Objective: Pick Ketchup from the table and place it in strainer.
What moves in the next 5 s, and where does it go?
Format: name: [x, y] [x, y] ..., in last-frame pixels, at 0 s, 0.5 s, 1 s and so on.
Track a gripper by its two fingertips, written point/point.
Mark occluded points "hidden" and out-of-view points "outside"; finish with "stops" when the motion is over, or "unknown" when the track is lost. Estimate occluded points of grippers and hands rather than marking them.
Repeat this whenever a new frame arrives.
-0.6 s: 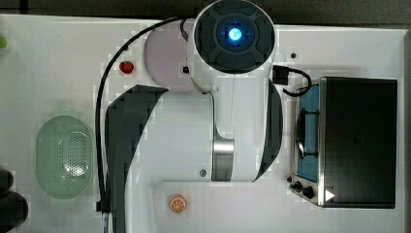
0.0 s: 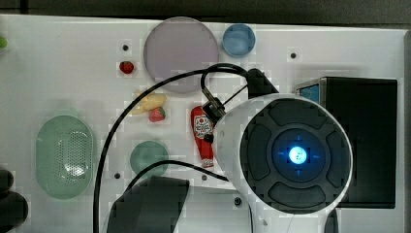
red ketchup bottle: [203, 134] hidden hidden hidden hidden hidden hidden hidden hidden hidden [108, 140]
gripper: [248, 156]/[218, 118] [232, 138]/[197, 119] [222, 132]/[189, 132] [223, 121]/[193, 126] [220, 130]/[193, 135] [216, 129]/[191, 134] [214, 131]/[196, 134] [224, 130]/[203, 133] [231, 125]/[205, 129] [180, 127]/[154, 129] [106, 140]/[82, 142]

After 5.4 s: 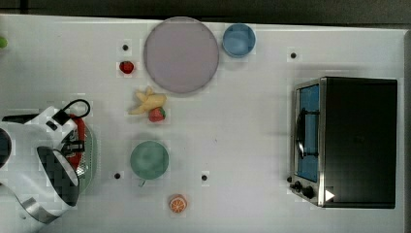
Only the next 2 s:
red ketchup bottle: [74, 142] [66, 145] hidden [76, 149] [76, 149]
gripper: [76, 147]/[52, 149] [65, 146]/[42, 144] [80, 152]/[49, 149] [78, 145]/[45, 140] [92, 123]/[54, 110]

